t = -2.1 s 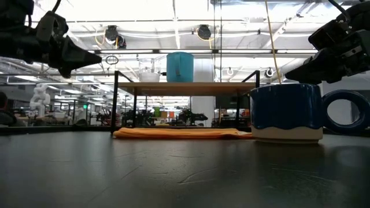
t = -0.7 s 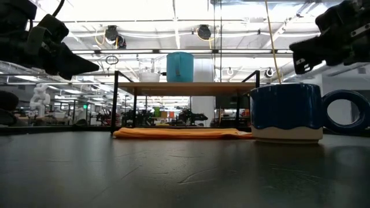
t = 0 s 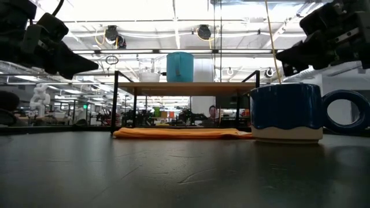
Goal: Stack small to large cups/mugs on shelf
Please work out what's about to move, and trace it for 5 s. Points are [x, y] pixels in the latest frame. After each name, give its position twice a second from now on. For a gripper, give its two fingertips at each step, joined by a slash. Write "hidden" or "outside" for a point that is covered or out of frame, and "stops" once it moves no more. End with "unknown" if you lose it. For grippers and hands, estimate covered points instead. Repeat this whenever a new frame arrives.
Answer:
right gripper: [276, 56]/[286, 75] [264, 28]/[269, 55] [249, 25]/[258, 54] [253, 51]/[267, 62] [262, 49]/[275, 53] [269, 60]/[276, 62] [275, 71]/[277, 71] [281, 81]/[278, 80] [279, 78]/[276, 76] [276, 80]/[273, 79] [274, 81]/[270, 80]

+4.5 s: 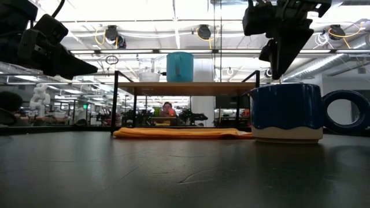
navy blue mug with beige base: [296, 113] [296, 113] [296, 113] [296, 113] [296, 113] [296, 113] [296, 113] [296, 113] [296, 113] [304, 109] [290, 107]
right gripper: [276, 80]/[273, 79] [274, 81]/[270, 80] [271, 83]/[268, 81] [272, 86]/[269, 85] [276, 91]/[271, 89] [279, 95]/[273, 93] [279, 96]/[273, 94] [284, 103]/[277, 100] [284, 106]/[279, 103] [281, 104]/[279, 102] [279, 102]/[278, 100]

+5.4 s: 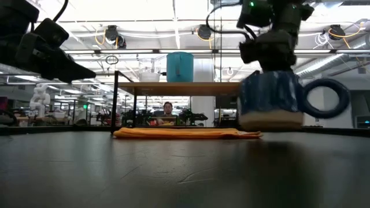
navy blue mug with beige base: [281, 101] [272, 83] [263, 66] [262, 53] [273, 46] [279, 41] [270, 45] [259, 52] [244, 57] [227, 47] [219, 41]
right gripper: [276, 96]/[275, 94] [273, 80]/[272, 78] [269, 65]/[269, 63] [269, 52]/[270, 51] [281, 46]/[282, 45] [286, 41]/[288, 41] [278, 46]/[280, 46] [267, 54]/[269, 53] [253, 59]/[256, 59] [238, 50]/[240, 50] [231, 45]/[233, 46]

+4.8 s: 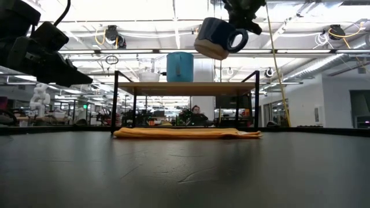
navy blue mug with beige base: [218, 39] [221, 46] [222, 57] [223, 57] [222, 62] [222, 65] [223, 66] [222, 67] [220, 68] stops
right gripper: [230, 43]/[232, 44] [232, 47]/[234, 48] [232, 56]/[234, 56] [233, 57]/[235, 57] [232, 59]/[234, 59] [232, 63]/[234, 63] [232, 63]/[235, 63] [231, 64]/[234, 64] [229, 66]/[232, 66] stops

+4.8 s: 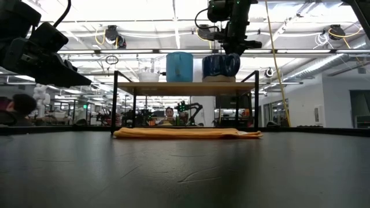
left gripper: [91, 80]/[90, 84] [91, 81]/[90, 84] [91, 81]/[90, 84] [90, 81]/[88, 84] [89, 81]/[88, 84] [89, 81]/[88, 84] [89, 81]/[88, 84] [89, 81]/[88, 84] [90, 80]/[88, 84] [91, 76]/[90, 80] [92, 70]/[91, 74]
right gripper: [227, 66]/[235, 66] [225, 66]/[234, 67] [224, 66]/[233, 67] [221, 65]/[231, 67] [219, 65]/[229, 66] [217, 62]/[229, 65] [234, 47]/[250, 48] [257, 30]/[277, 28] [279, 13]/[303, 8] [288, 24]/[304, 34] [301, 16]/[311, 32]

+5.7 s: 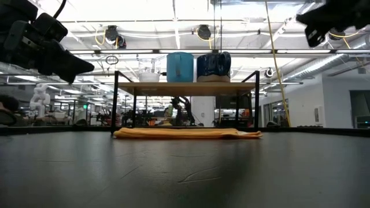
left gripper: [94, 66]/[92, 70] [95, 60]/[94, 64] [95, 58]/[94, 62] [95, 58]/[95, 62] [95, 61]/[94, 65] [94, 65]/[94, 68] stops
right gripper: [297, 18]/[310, 46] [287, 47]/[299, 70] [289, 48]/[299, 70] [293, 49]/[299, 72] [294, 52]/[300, 75] stops

